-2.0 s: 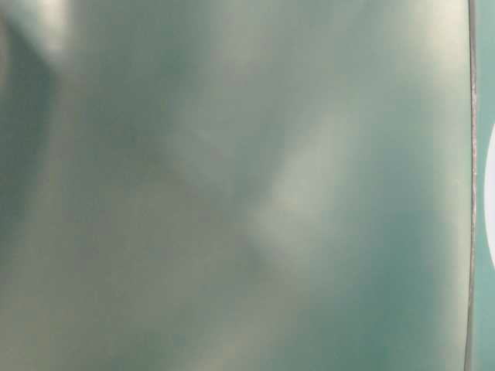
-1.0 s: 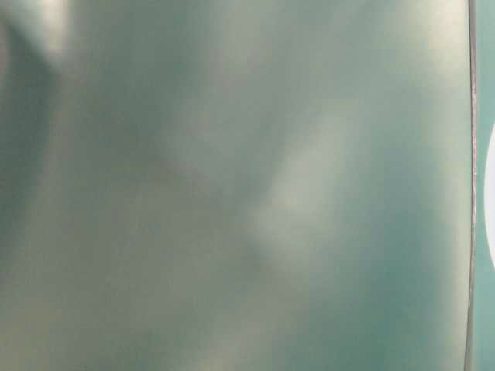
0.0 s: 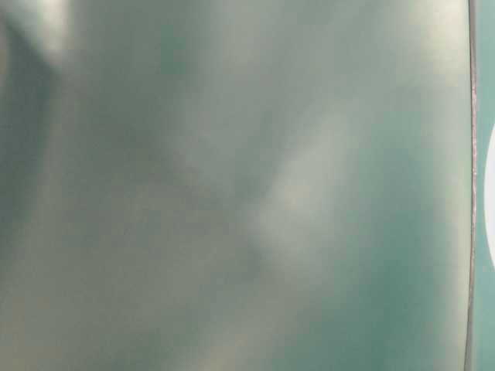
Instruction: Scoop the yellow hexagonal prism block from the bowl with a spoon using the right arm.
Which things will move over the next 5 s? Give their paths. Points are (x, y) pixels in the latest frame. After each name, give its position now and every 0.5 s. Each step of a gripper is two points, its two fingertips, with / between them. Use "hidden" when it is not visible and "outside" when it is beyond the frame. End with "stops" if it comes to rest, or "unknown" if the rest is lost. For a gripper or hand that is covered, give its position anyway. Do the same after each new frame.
red plastic spoon: hidden hidden (465, 61) (408, 107) (412, 136) (463, 122) (481, 94) (487, 97) (491, 98) (492, 120) (492, 149)
robot's right gripper: outside outside outside/(436, 3) (372, 62)/(378, 71) (368, 108)/(379, 109) (434, 101)/(445, 100) (455, 101)/(455, 96) (468, 101)/(466, 96) (487, 106)/(482, 101) (493, 131)/(487, 127) (493, 167)/(487, 159)

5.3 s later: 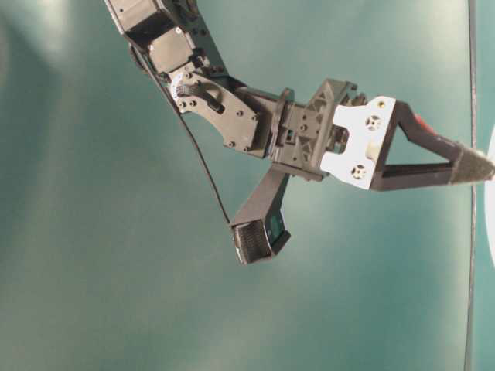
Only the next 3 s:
red plastic spoon: (492, 166) (492, 180) (493, 185) (484, 192) (459, 187) (356, 182) (332, 163)
yellow hexagonal prism block: hidden hidden hidden hidden (482, 256) (357, 234) (331, 209)
robot's right gripper: (486, 186)/(478, 177) (481, 196)/(475, 185) (483, 204)/(477, 192) (469, 198)/(465, 186) (431, 180)/(432, 169) (330, 162)/(338, 154) (302, 134)/(312, 130)

